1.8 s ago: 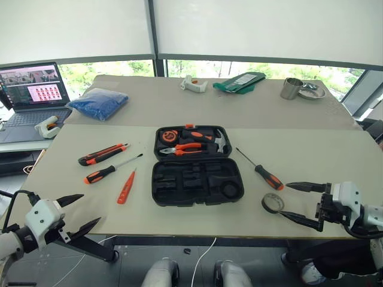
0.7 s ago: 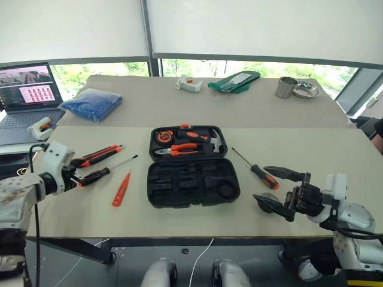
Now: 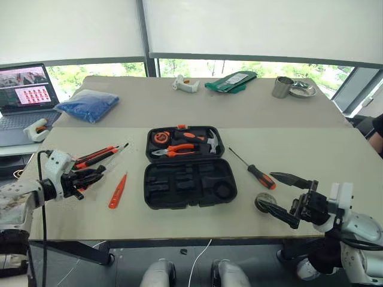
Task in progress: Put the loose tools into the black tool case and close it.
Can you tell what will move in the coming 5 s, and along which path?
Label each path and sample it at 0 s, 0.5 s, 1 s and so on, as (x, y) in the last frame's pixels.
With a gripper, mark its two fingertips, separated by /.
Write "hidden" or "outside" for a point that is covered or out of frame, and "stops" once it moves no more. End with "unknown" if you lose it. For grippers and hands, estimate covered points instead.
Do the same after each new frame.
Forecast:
black and orange flathead screwdriver: (98, 171) (161, 159) (182, 161) (179, 165) (179, 164) (180, 165) (179, 165) (176, 164) (176, 165) (177, 166) (174, 166)
black and orange Phillips screwdriver: (256, 172) (257, 171) (257, 171) (258, 170) (259, 171) (260, 172) (259, 172) (254, 168) (255, 169) (264, 171) (229, 162)
orange and black utility knife: (94, 157) (95, 157) (97, 157) (98, 156) (100, 155) (102, 155) (99, 155) (95, 156) (93, 157) (93, 157) (90, 158)
left gripper: (101, 170)/(104, 175) (162, 157)/(164, 161) (184, 159)/(184, 163) (182, 162)/(182, 167) (182, 159)/(183, 165) (184, 160)/(185, 165) (179, 152)/(183, 161) (147, 161)/(154, 183) (142, 167)/(150, 194) (149, 165)/(156, 193) (140, 165)/(151, 191)
right gripper: (269, 173)/(258, 200) (275, 168)/(262, 193) (277, 168)/(263, 194) (273, 168)/(259, 194) (269, 170)/(256, 194) (269, 172)/(256, 197) (288, 175)/(272, 197) (312, 181)/(291, 195) (290, 174)/(271, 184) (271, 171)/(260, 177) (231, 161)/(227, 165)

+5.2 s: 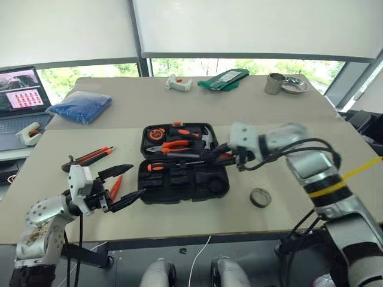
black and orange Phillips screwdriver: (202, 157) (199, 166) (196, 168) (194, 169) (193, 170) (194, 169) (197, 171) stops
orange voltage tester pen: (114, 190) (114, 190) (114, 190) (113, 191) (112, 191) (112, 191) (112, 194) (115, 190) (112, 194) (146, 179) (168, 176)
left gripper: (134, 166)/(147, 190) (129, 169)/(143, 193) (129, 168)/(143, 192) (128, 167)/(144, 190) (128, 167)/(142, 190) (117, 175)/(133, 196) (33, 209)/(61, 217) (68, 187)/(94, 193) (104, 190)/(121, 194) (137, 175)/(144, 183) (162, 171)/(163, 179)
right gripper: (203, 153)/(201, 157) (206, 160)/(203, 167) (203, 162)/(202, 169) (191, 160)/(191, 167) (185, 164)/(185, 169) (181, 164)/(181, 167) (228, 169)/(221, 193) (230, 156)/(227, 188) (221, 154)/(219, 187) (239, 154)/(235, 185) (251, 158)/(245, 187)

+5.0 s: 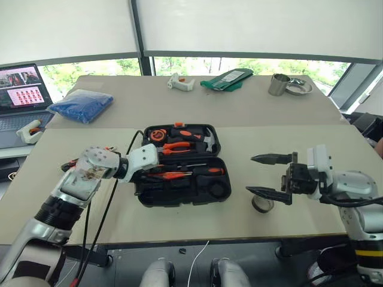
orange and black utility knife: (88, 159) (89, 159) (88, 160) (89, 159) (89, 159) (86, 161) (88, 160) (93, 158) (88, 160) (86, 162) (117, 161)
left gripper: (162, 171)/(163, 179) (163, 173)/(164, 181) (163, 173)/(164, 181) (168, 169)/(167, 175) (163, 167)/(163, 173) (152, 163)/(153, 172) (92, 177)/(109, 186) (54, 188)/(78, 192) (90, 162)/(99, 164) (93, 159)/(99, 162) (120, 155)/(125, 165)
right gripper: (251, 158)/(245, 187) (252, 162)/(246, 191) (250, 162)/(245, 191) (249, 165)/(244, 193) (248, 164)/(243, 192) (248, 161)/(242, 189) (248, 159)/(239, 187) (245, 161)/(234, 188) (246, 158)/(234, 185) (250, 157)/(236, 184) (251, 156)/(240, 185)

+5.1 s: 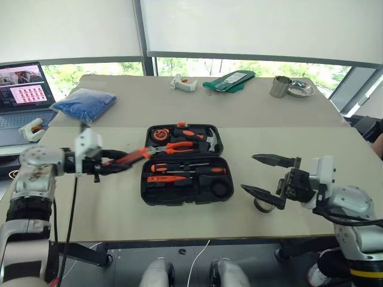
orange and black utility knife: (124, 160) (174, 187) (181, 189) (182, 193) (184, 193) (184, 194) (184, 194) (184, 195) (184, 198) stops
roll of black tape: (264, 203) (262, 202) (265, 203) (264, 203) (266, 203) (266, 203) (266, 203) (268, 203) (271, 204) (251, 197) (229, 188)
left gripper: (127, 154)/(132, 166) (169, 181)/(169, 194) (178, 184)/(179, 196) (190, 167)/(190, 192) (183, 187)/(182, 190) (185, 188)/(184, 191) (176, 188)/(176, 204) (164, 186)/(166, 219) (168, 181)/(171, 213) (168, 180)/(172, 211) (167, 179)/(173, 210)
right gripper: (251, 156)/(241, 185) (256, 173)/(252, 204) (256, 172)/(253, 203) (255, 167)/(250, 199) (251, 167)/(245, 196) (254, 168)/(247, 196) (280, 187)/(270, 213) (299, 210)/(289, 232) (266, 198)/(262, 214) (248, 196)/(244, 205) (227, 190)/(223, 199)

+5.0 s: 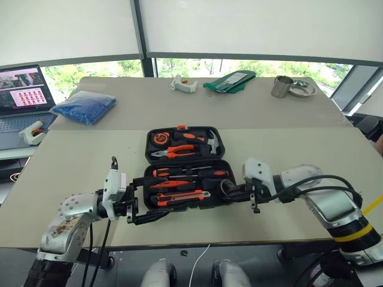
black tool case: (187, 169) (186, 169) (184, 169) (189, 174) (191, 179) (188, 177) (188, 177) (187, 175) (189, 169) (194, 179) (194, 191)
black and orange flathead screwdriver: (177, 171) (176, 171) (174, 171) (178, 176) (180, 180) (177, 178) (177, 178) (176, 177) (178, 175) (181, 174) hidden
black and orange Phillips screwdriver: (203, 175) (201, 175) (199, 175) (204, 180) (206, 186) (203, 184) (203, 184) (203, 183) (205, 181) (208, 180) hidden
orange voltage tester pen: (170, 184) (169, 184) (167, 185) (171, 189) (171, 193) (168, 192) (168, 192) (168, 190) (170, 188) (174, 186) hidden
orange and black utility knife: (182, 198) (181, 198) (179, 198) (182, 204) (182, 209) (180, 207) (179, 208) (179, 205) (181, 203) (184, 202) hidden
roll of black tape: (229, 188) (222, 191) (221, 191) (225, 198) (227, 206) (223, 204) (224, 204) (222, 202) (224, 200) (227, 199) hidden
left gripper: (167, 179)/(173, 210) (158, 176)/(162, 198) (148, 172)/(149, 181) (150, 169)/(150, 173) (152, 166)/(151, 170) (149, 155)/(149, 159) (156, 156)/(156, 159) (156, 156)/(157, 160) (146, 153)/(148, 156) (130, 163)/(138, 173) (127, 161)/(138, 176)
right gripper: (227, 190)/(223, 199) (220, 177)/(222, 184) (221, 161)/(221, 164) (223, 164)/(223, 167) (231, 168)/(230, 172) (233, 159)/(233, 162) (223, 151)/(223, 154) (221, 154)/(220, 158) (231, 152)/(230, 156) (246, 162)/(242, 170) (249, 188)/(244, 199)

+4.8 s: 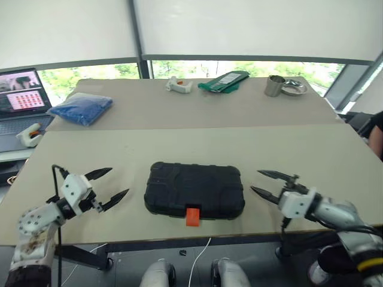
black tool case: (194, 191) (194, 191) (194, 179) (193, 171) (191, 170) (189, 170) (189, 170) (188, 169) (188, 170) (188, 170) (183, 170)
left gripper: (113, 168)/(129, 189) (148, 152)/(151, 157) (153, 162)/(153, 166) (153, 147)/(153, 149) (182, 152)/(182, 155) (195, 158)/(195, 161) (195, 158)/(195, 161) (194, 158)/(194, 161) (194, 158)/(194, 161) stops
right gripper: (257, 171)/(250, 187) (236, 214)/(235, 218) (222, 197)/(222, 199) (230, 176)/(230, 178) (220, 176)/(220, 178) (213, 183)/(213, 186) (215, 183)/(215, 186) (213, 180)/(213, 182) (211, 181)/(211, 183) (211, 184)/(211, 186) (205, 183)/(205, 186)

